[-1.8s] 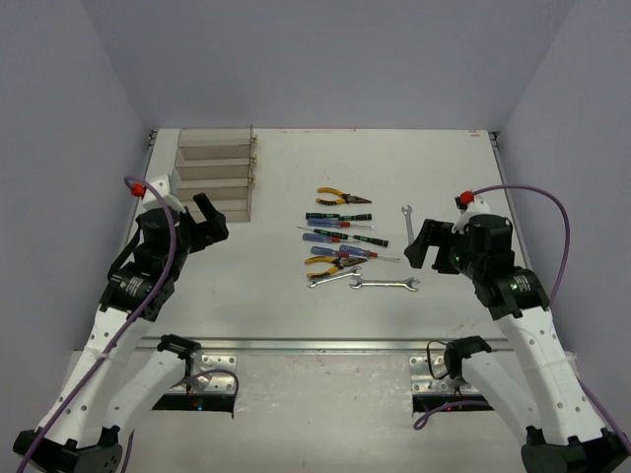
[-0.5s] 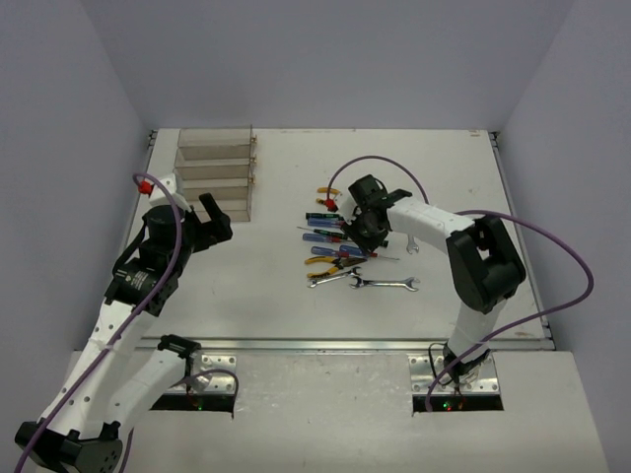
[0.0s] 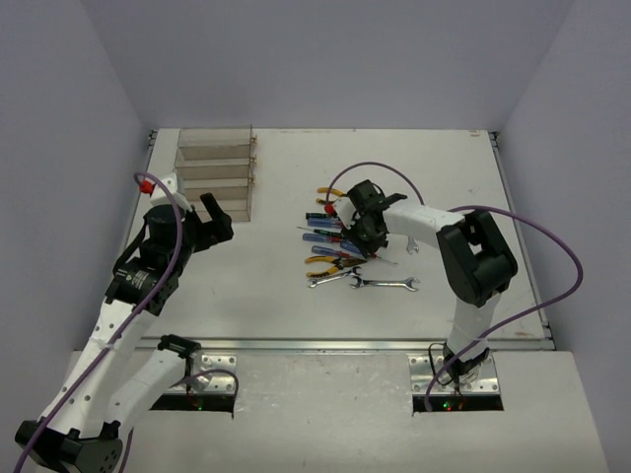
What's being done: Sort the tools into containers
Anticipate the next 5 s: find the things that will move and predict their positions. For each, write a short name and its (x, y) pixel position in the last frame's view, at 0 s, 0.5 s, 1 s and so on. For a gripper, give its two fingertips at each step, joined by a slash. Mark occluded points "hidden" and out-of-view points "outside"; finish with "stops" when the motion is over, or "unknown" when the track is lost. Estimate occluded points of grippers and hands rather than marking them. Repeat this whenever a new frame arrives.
blue-handled screwdriver: (364, 252) (365, 249) (347, 236) (319, 227) (311, 228) (267, 179) (226, 138) (212, 131) (219, 142) stops
robot's left gripper: (191, 226)/(227, 217) (191, 225)/(227, 217) (208, 222)/(241, 216) (290, 222)/(302, 224) (307, 210)/(307, 210) (275, 162)/(277, 160) (179, 124)/(180, 121) (190, 121)/(191, 117) (191, 142)/(195, 114) (213, 167)/(227, 138) (210, 199)/(234, 176)
robot's right gripper: (364, 256)/(367, 251) (365, 255)/(367, 252) (359, 240)/(362, 237) (317, 235)/(319, 233) (310, 240)/(312, 238) (348, 213)/(374, 208) (369, 235)/(399, 230) (367, 241)/(396, 235) (362, 240)/(392, 234) (343, 215)/(352, 207) (337, 228)/(341, 222)

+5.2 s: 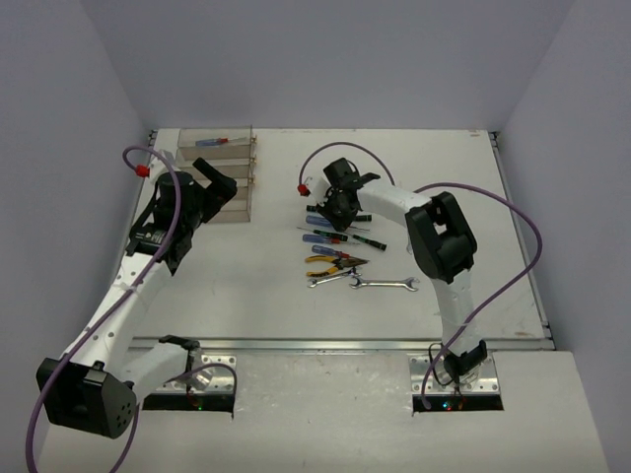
blue-handled screwdriver: (333, 224) (331, 216) (311, 196) (311, 199) (229, 129) (219, 138) (218, 147) stops
blue-handled screwdriver: (325, 239) (325, 239) (325, 239) (325, 239) (325, 239) (325, 239) (325, 239) (325, 239) (325, 239) (323, 234) (303, 210)
robot's left gripper: (206, 203)/(232, 181) (238, 200)/(260, 183) (288, 187)/(297, 181) (304, 177)/(305, 176) (209, 112)/(211, 108) (198, 132)/(201, 127) (176, 129)/(188, 101) (202, 177)/(223, 153) (207, 208)/(233, 190) (233, 211)/(254, 196) (285, 200)/(292, 197)
robot's right gripper: (337, 227)/(339, 224) (335, 216)/(338, 212) (312, 203)/(315, 200) (306, 206)/(314, 200) (364, 207)/(395, 198) (369, 231)/(398, 222) (360, 232)/(388, 222) (326, 234)/(331, 228) (321, 241)/(325, 236) (320, 236)/(322, 234) (297, 212)/(299, 210)

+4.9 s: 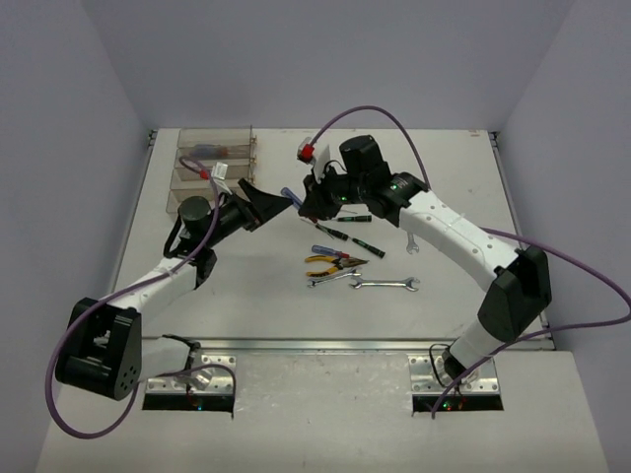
blue-handled screwdriver: (304, 209) (296, 213) (245, 138) (220, 137) (218, 141) stops
blue-handled screwdriver: (334, 253) (334, 253) (334, 253) (334, 253) (334, 253) (335, 253) (335, 251) (336, 247) (322, 231) (318, 224) (265, 177)
robot's left gripper: (279, 205)/(290, 200) (294, 194)/(295, 194) (227, 126)/(229, 122) (192, 120)/(194, 116) (190, 136)/(201, 110) (184, 162)/(201, 134) (211, 192)/(234, 171) (233, 202)/(255, 185) (299, 206)/(307, 202) (311, 200)/(312, 200) (249, 136)/(251, 133)
robot's right gripper: (300, 211)/(301, 209) (292, 216)/(293, 214) (347, 223)/(378, 214) (359, 245)/(390, 236) (354, 251)/(385, 241) (333, 239)/(341, 233) (331, 254)/(335, 249) (334, 250)/(335, 249) (313, 222)/(314, 220) (311, 224)/(312, 222) (353, 210)/(387, 198)

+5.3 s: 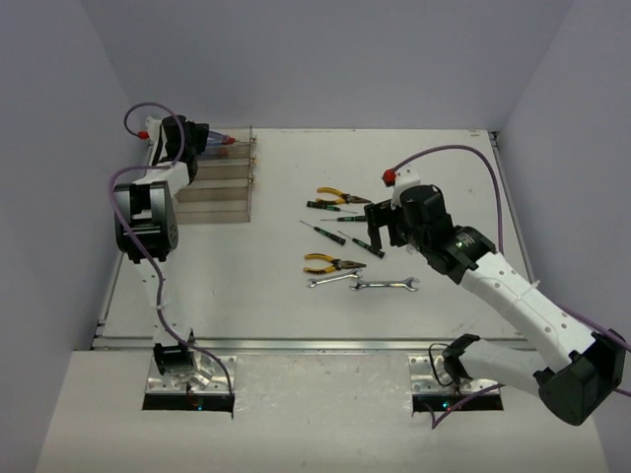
black and green precision screwdriver: (365, 245) (365, 245) (365, 245) (365, 245) (366, 243) (352, 219) (322, 221) (318, 213) (233, 164) (210, 153) (222, 160)
robot's left gripper: (205, 128)/(206, 125) (198, 130)/(201, 116) (176, 129)/(184, 100) (211, 165)/(229, 139) (227, 207)/(249, 189) (283, 216)/(297, 213) (313, 210)/(316, 214) (320, 200)/(321, 200) (207, 148)/(207, 147) (200, 151)/(201, 144) (198, 168)/(203, 138)
robot's right gripper: (369, 230)/(403, 219) (367, 236)/(400, 223) (365, 238)/(398, 225) (360, 242)/(369, 236) (368, 250)/(370, 249) (351, 226)/(352, 225) (324, 234)/(324, 233) (317, 237)/(330, 222) (360, 226)/(391, 220) (363, 243)/(393, 236) (356, 240)/(377, 232)

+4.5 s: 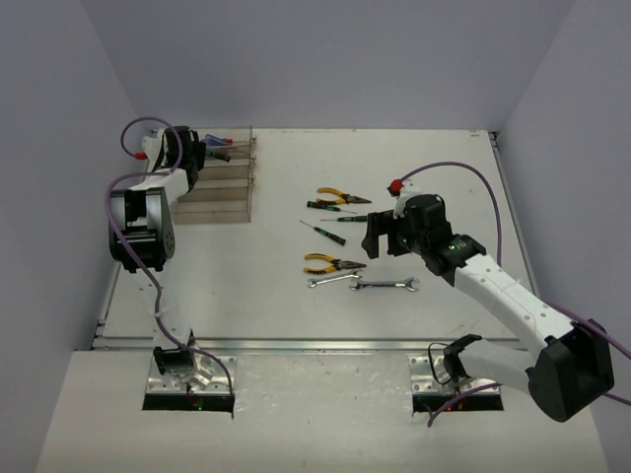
black and green precision screwdriver: (210, 153) (222, 160) stops
black and green precision screwdriver: (326, 234) (326, 234) (326, 234) (330, 231) (305, 206) (307, 202) (312, 205) (309, 212) (263, 179) (219, 146) (221, 163)
robot's left gripper: (200, 151)/(201, 144) (198, 168)/(203, 138) (217, 189)/(232, 165) (230, 210)/(249, 190) (298, 211)/(306, 206) (302, 205)/(307, 203) (301, 201)/(306, 202) (312, 199)/(314, 199) (291, 175)/(291, 174) (201, 127)/(201, 126) (203, 155)/(206, 142)
robot's right gripper: (363, 243)/(393, 236) (356, 240)/(376, 232) (332, 238)/(342, 232) (333, 238)/(335, 236) (306, 218)/(307, 216) (305, 219)/(306, 217) (313, 218)/(315, 217) (307, 229)/(308, 228) (323, 231)/(348, 224) (364, 239)/(395, 237) (367, 244)/(399, 241)

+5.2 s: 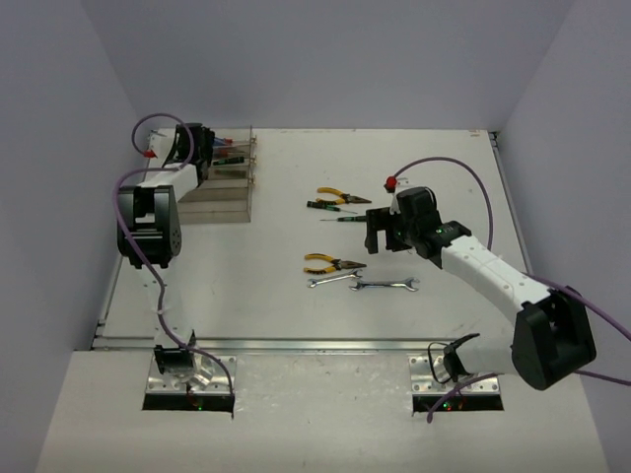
black and green precision screwdriver: (351, 219) (351, 219) (350, 214) (339, 209) (321, 211) (307, 212) (247, 166) (214, 151) (215, 167) (219, 176) (219, 176)
robot's left gripper: (201, 161)/(206, 136) (213, 168)/(225, 141) (229, 198)/(248, 178) (235, 198)/(254, 180) (292, 196)/(301, 194) (316, 198)/(317, 198) (261, 151)/(261, 150) (201, 138)/(201, 136) (195, 162)/(203, 136) (194, 161)/(209, 134) (212, 196)/(233, 175)
robot's right gripper: (366, 243)/(397, 238) (355, 230)/(373, 215) (359, 219)/(361, 216) (356, 233)/(357, 231) (321, 222)/(323, 221) (311, 225)/(312, 224) (338, 221)/(363, 216) (356, 244)/(383, 239) (356, 244)/(384, 239) (337, 203)/(346, 200) (335, 212)/(342, 208)

